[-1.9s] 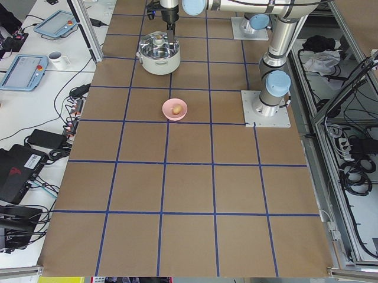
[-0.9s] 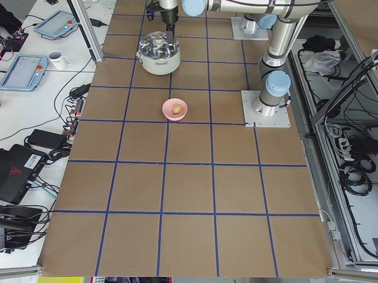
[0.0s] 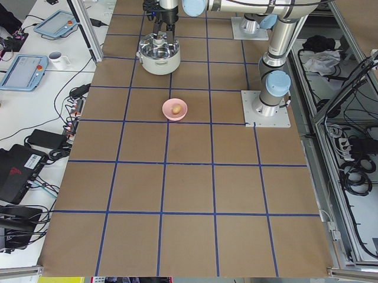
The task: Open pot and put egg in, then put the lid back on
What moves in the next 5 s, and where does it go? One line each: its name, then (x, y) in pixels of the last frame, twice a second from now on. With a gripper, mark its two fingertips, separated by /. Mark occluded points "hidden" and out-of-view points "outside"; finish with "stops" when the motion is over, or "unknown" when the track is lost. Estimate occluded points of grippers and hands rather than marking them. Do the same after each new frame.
robot's left gripper: (172, 50)/(173, 39) (172, 50)/(173, 39) (172, 50)/(173, 39) (172, 50)/(173, 39) (172, 50)/(173, 39) (170, 49)/(172, 38) (162, 45)/(165, 34) (158, 42)/(162, 32) (167, 73)/(169, 61) (174, 98)/(175, 85) (175, 112)/(176, 100)
robot's right gripper: (154, 37)/(158, 30) (154, 40)/(159, 33) (156, 42)/(160, 36) (156, 43)/(159, 38) (157, 42)/(159, 38) (157, 32)/(158, 28) (160, 8)/(161, 4) outside outside outside outside

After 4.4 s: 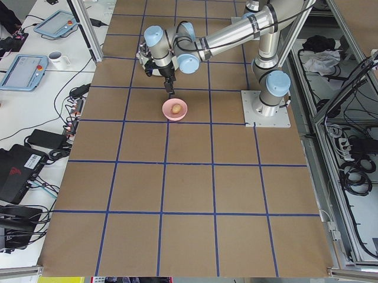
brown egg: (177, 109) (177, 109) (177, 109) (177, 109) (178, 110) (178, 106) (174, 89) (171, 72) (166, 58) (159, 45) (160, 50)
robot's left gripper: (173, 93)/(174, 80) (175, 110)/(176, 97) (177, 116)/(178, 104) (177, 117)/(178, 105) (178, 115)/(178, 109) (178, 115)/(179, 109) (178, 113)/(179, 107) (171, 87)/(173, 81) (162, 53)/(165, 48) (156, 47)/(159, 42) (156, 52)/(160, 48)

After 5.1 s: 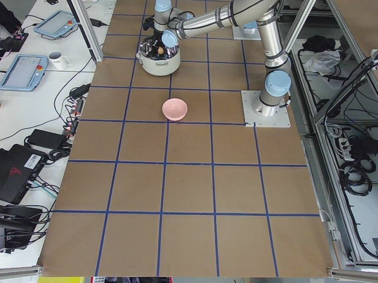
glass pot lid: hidden hidden hidden hidden (161, 29) (161, 33) (160, 40) (158, 43) stops
robot's left gripper: (157, 53)/(160, 49) (158, 48)/(163, 41) (177, 36)/(183, 26) (189, 41)/(193, 30) (185, 53)/(186, 41) stops
robot's right gripper: outside outside outside outside (162, 9)/(163, 5) (158, 29)/(160, 25) (159, 37)/(160, 33) (156, 40)/(157, 36) stops

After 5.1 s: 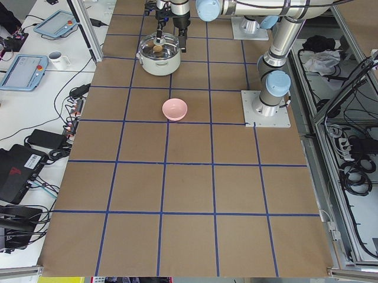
robot's right gripper: (157, 42)/(158, 38) (157, 42)/(158, 38) (157, 42)/(158, 38) (157, 42)/(158, 38) (157, 42)/(158, 38) (157, 42)/(158, 36) (156, 20)/(156, 13) outside outside outside outside

